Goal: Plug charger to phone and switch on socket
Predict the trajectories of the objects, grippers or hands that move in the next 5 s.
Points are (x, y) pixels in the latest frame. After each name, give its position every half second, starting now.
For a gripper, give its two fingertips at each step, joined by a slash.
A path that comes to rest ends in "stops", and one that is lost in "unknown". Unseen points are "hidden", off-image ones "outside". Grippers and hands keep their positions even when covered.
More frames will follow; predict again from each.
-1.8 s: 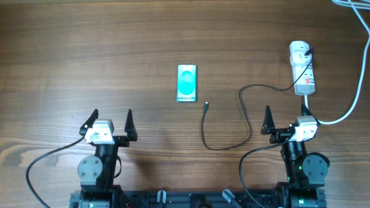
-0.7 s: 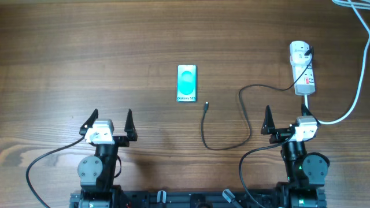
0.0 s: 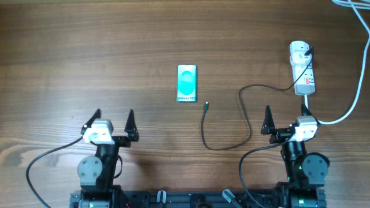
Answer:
blue Galaxy S25 phone: (187, 83) (187, 83) (187, 83) (187, 83) (187, 83) (187, 83) (187, 83) (187, 83) (187, 83) (190, 83) (201, 73)
robot's left gripper: (100, 110)/(131, 111) (104, 100)/(127, 111) (102, 69)/(132, 66) (152, 80)/(182, 79) (169, 78)/(196, 78) (174, 81)/(200, 78) (175, 82)/(200, 82) (175, 82)/(200, 83) (179, 82)/(196, 83) (180, 86)/(197, 86) (193, 74)/(209, 67)

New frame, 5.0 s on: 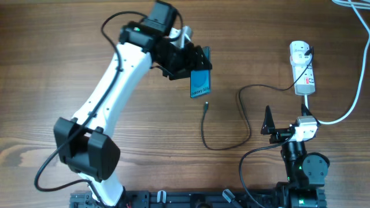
blue Galaxy S25 phone: (201, 73) (192, 46) (193, 44) (193, 44) (193, 44) (193, 44) (192, 44) hidden hidden hidden hidden
robot's left gripper: (193, 74)/(209, 67) (189, 53)/(194, 32) (191, 52)/(194, 28) stops
robot's right gripper: (268, 107)/(301, 104) (268, 107)/(301, 104) (261, 108)/(282, 106) (265, 113)/(274, 107) (254, 111)/(279, 118) (240, 104)/(267, 107) (186, 72)/(221, 69) (180, 52)/(208, 52) (188, 44)/(204, 46) (190, 43)/(198, 43) (193, 43)/(194, 43)

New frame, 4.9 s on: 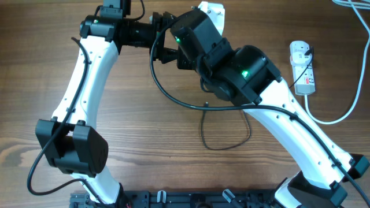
blue Galaxy S25 phone: hidden hidden hidden (191, 43) hidden hidden hidden (161, 52) (144, 60) (132, 66) (132, 66)
robot's left gripper: (189, 52)/(193, 28) (189, 57)/(194, 22) (188, 57)/(194, 23) (188, 53)/(193, 26) (190, 47)/(192, 34) (191, 44)/(192, 38) (190, 41)/(190, 40) (152, 54)/(153, 54) (129, 63)/(129, 63) stops
robot's right gripper: (192, 42)/(195, 43) (193, 43)/(194, 43) (198, 50)/(199, 51) (198, 50)/(198, 51) (198, 45)/(199, 46) (198, 43)/(198, 44) (198, 25)/(211, 59) (207, 68)/(240, 78) (199, 107)/(220, 110) (200, 110)/(211, 112) (203, 111)/(210, 113)

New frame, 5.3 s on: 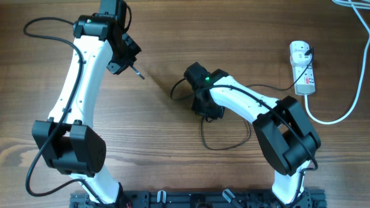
blue Galaxy S25 phone: (132, 66) (132, 66) (132, 66) (132, 66) (132, 66) (166, 42) (202, 38) (201, 38) (203, 40) stops
black charger cable: (244, 110) (244, 110) (244, 110) (244, 110) (244, 110) (242, 109) (240, 106) (238, 99) stops
robot's left gripper: (129, 63)/(129, 63) (129, 63)/(129, 63) (129, 63)/(129, 63) (129, 63)/(129, 63) (129, 63)/(129, 63) (163, 43)/(163, 43) (198, 43)/(199, 43) (197, 43)/(197, 43) (200, 45)/(200, 45) stops
robot's right gripper: (204, 113)/(211, 115) (203, 112)/(210, 114) (203, 113)/(209, 114) (204, 113)/(207, 114) (204, 113)/(206, 113) (199, 110)/(199, 110) (196, 103)/(196, 103) (197, 88)/(197, 88) stops

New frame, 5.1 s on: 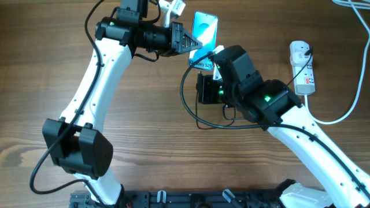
blue Galaxy S25 phone: (203, 40) (202, 40) (202, 40) (202, 40) (203, 40) (203, 40) (203, 40) (201, 38) (198, 38) (191, 55) (193, 74)
black charger cable: (238, 98) (238, 98) (238, 97) (238, 97) (237, 97) (237, 97) (238, 96) (238, 96) (237, 96) (236, 102) (237, 106)
robot's left gripper: (200, 45)/(200, 45) (199, 45)/(200, 45) (199, 45)/(200, 45) (199, 45)/(200, 45) (200, 45)/(200, 45) (200, 45)/(200, 45) (200, 45)/(200, 45) (199, 44)/(199, 44) (198, 44)/(198, 44) (187, 59)/(187, 59) (193, 77)/(194, 77)
robot's right gripper: (198, 86)/(199, 86) (197, 86)/(198, 86) (197, 85)/(197, 85) (198, 83)/(198, 83) (197, 83)/(197, 83) (196, 85)/(197, 85) (197, 83)/(198, 83) (197, 78)/(197, 78) (197, 68)/(204, 68) (207, 86)/(236, 89) (203, 93)/(232, 97)

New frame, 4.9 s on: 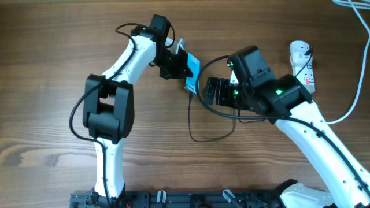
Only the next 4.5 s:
blue Galaxy S25 phone: (193, 73) (197, 75) (199, 80) (198, 84) stops
black charger cable: (236, 106) (239, 107) (240, 109) (244, 110) (252, 112) (256, 112) (253, 112) (247, 111) stops
robot's left gripper: (192, 76)/(192, 76) (199, 79)/(199, 79) (191, 86)/(198, 85) (156, 76)/(180, 70) (136, 51)/(164, 44) stops
robot's right gripper: (204, 92)/(233, 97) (203, 92)/(232, 97) (204, 93)/(233, 97) (270, 81)/(297, 98) (320, 59)/(340, 80) (339, 31)/(362, 54) (307, 67)/(326, 88) (332, 62)/(348, 85) (315, 63)/(334, 81) (312, 66)/(331, 84)

